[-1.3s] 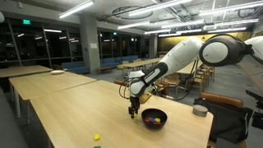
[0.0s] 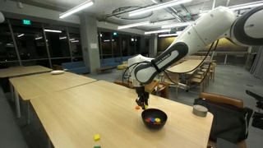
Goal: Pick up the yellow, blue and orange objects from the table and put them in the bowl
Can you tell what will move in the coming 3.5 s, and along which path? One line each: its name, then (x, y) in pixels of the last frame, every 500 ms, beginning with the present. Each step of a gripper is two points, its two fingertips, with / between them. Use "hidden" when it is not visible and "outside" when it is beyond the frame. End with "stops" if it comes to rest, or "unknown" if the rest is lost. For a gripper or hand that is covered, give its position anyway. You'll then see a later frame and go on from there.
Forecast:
small yellow toy piece: (145, 107) (149, 112) (152, 114) hidden hidden hidden hidden hidden
gripper: (146, 105)/(144, 109) (152, 110)/(149, 113) (155, 113)/(151, 118) (161, 109)/(154, 116) (178, 108)/(171, 118) (195, 106)/(186, 115) (208, 103)/(199, 110) (210, 101)/(201, 108)

